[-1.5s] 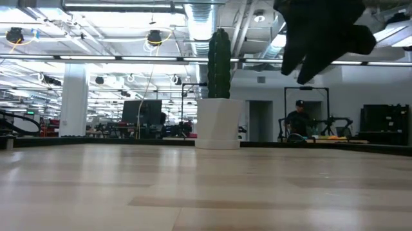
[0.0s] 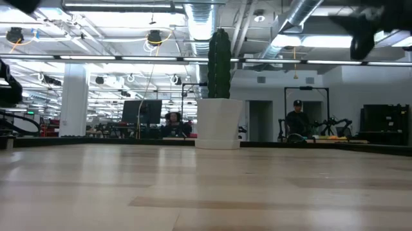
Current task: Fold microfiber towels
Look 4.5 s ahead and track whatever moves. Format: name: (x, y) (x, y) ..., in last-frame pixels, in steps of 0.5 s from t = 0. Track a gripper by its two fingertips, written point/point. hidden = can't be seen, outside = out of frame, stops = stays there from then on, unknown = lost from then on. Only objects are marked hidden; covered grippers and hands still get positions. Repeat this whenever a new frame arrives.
robot's right gripper: outside/(327, 11) (332, 31)/(325, 49) stops

